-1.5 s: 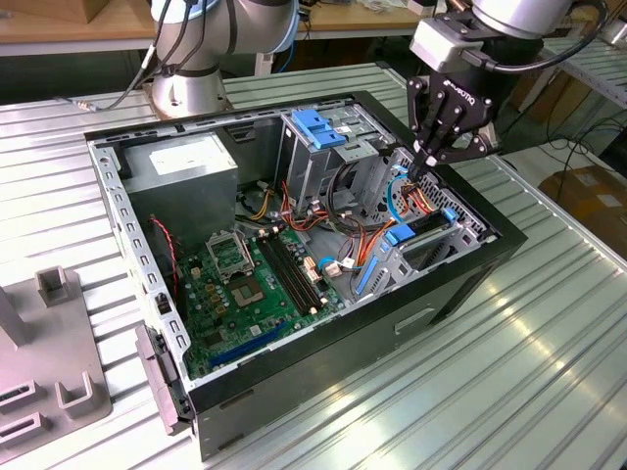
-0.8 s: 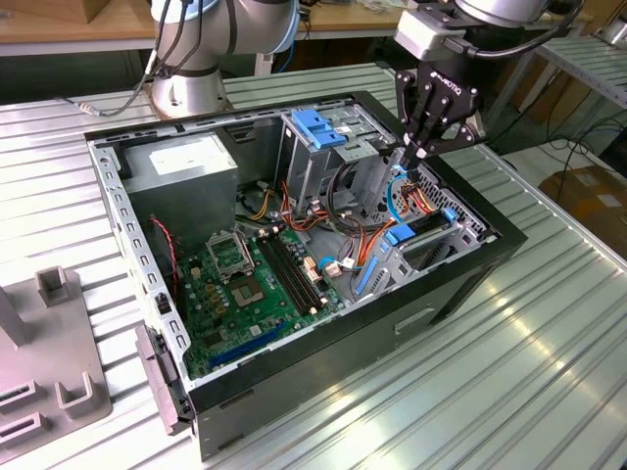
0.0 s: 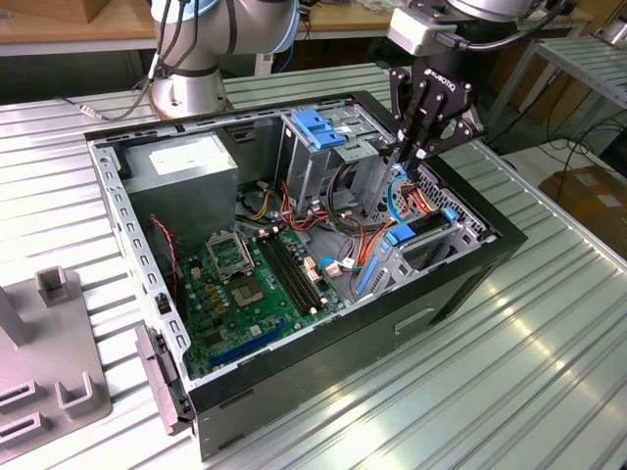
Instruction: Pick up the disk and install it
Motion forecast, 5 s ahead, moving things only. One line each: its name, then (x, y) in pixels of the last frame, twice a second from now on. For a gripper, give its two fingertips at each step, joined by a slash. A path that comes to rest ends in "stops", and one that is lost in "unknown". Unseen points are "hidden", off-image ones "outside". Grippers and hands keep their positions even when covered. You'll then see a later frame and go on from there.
gripper: (406, 161)/(413, 168) (407, 169)/(414, 174) (414, 182)/(419, 185) (416, 186)/(421, 188) (413, 186)/(422, 191) (414, 188)/(423, 192) (418, 191)/(422, 193) (419, 193)/(423, 195) (418, 195)/(422, 197) (419, 199)/(422, 202) (420, 202)/(424, 205)

